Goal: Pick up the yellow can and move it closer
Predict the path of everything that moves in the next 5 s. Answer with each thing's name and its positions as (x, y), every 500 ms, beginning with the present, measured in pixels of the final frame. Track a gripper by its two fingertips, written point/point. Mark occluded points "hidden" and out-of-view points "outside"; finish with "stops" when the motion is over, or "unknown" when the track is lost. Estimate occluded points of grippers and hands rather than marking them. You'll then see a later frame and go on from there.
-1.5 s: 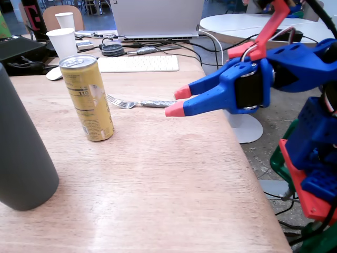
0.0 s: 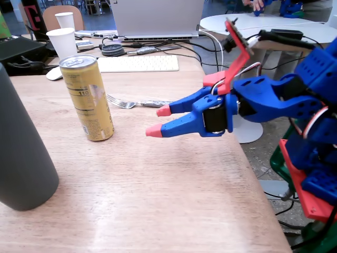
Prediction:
yellow can: (88, 99) (88, 99) (88, 99) (87, 99) (85, 99) (83, 97) (82, 94) (86, 94) (95, 86) (105, 67) (142, 49)
gripper: (150, 125)/(154, 121) (126, 107)/(141, 96) (108, 88)/(126, 81) (77, 95)/(98, 86) (76, 90)/(97, 82) (65, 85)/(85, 78) (64, 84)/(76, 81) (69, 83)/(81, 79) (59, 53)/(74, 51) (82, 55)/(97, 55) (116, 34)/(127, 36)

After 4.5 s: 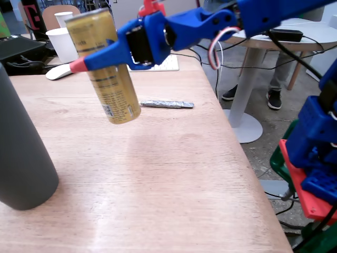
yellow can: (105, 67) (142, 49) (170, 71) (177, 84) (184, 98) (192, 112) stops
gripper: (82, 55)/(97, 55) (116, 34)/(127, 36) (146, 53)/(154, 53) (168, 75)/(175, 73) (167, 94)/(173, 90) (171, 104)/(177, 99) stops

